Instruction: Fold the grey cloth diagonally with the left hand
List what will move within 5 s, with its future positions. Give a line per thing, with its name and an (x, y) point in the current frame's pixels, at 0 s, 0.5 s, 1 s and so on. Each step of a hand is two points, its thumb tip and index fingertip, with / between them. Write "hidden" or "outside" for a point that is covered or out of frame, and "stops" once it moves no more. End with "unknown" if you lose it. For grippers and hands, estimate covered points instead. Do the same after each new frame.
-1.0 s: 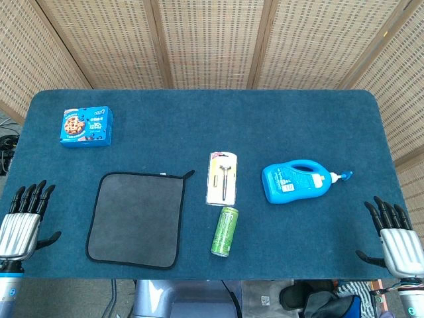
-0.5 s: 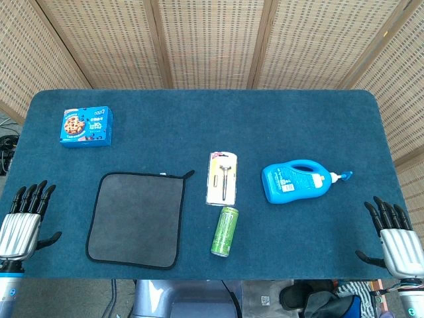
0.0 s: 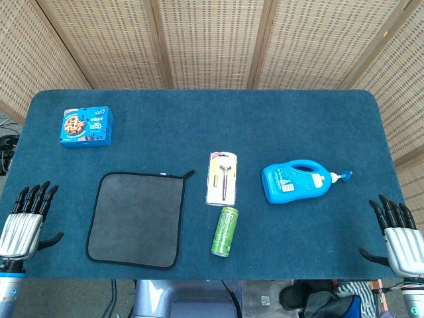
left robot hand: (63, 234)/(57, 187) (72, 239)/(70, 192) (75, 251)/(81, 218) (79, 260)/(87, 232) (81, 265)/(90, 237) (84, 265)/(94, 238) (88, 263)/(98, 237) (93, 261)/(102, 236) (96, 260)/(102, 241) (97, 257)/(100, 244) (99, 252)/(99, 246)
right robot hand: (360, 250)/(370, 201) (363, 249)/(374, 200) (363, 248)/(375, 199) (363, 247)/(376, 198) (364, 247)/(378, 198) stops

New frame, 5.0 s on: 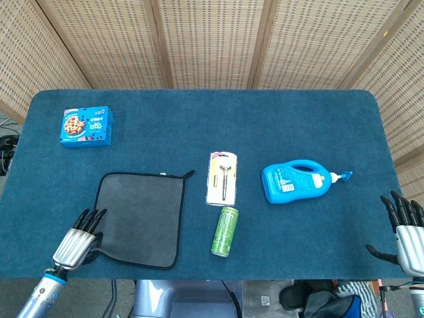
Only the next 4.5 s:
grey and green cloth: (137, 219) (137, 219) (138, 217) (143, 211) (148, 208) (149, 208) (151, 206) stops
left robot hand: (99, 252)/(99, 246) (100, 248)/(99, 244) (101, 242)/(99, 238) (112, 217)/(111, 214) (135, 201)/(135, 197) (152, 191)/(152, 188) (160, 187)/(161, 183) (168, 188)/(170, 185) (170, 183)/(182, 165) (156, 182)/(173, 154)
right robot hand: (366, 246)/(381, 197) (366, 245)/(381, 196) (367, 245)/(382, 196) (367, 245)/(382, 196) (369, 244)/(385, 196) (372, 243)/(389, 195) stops

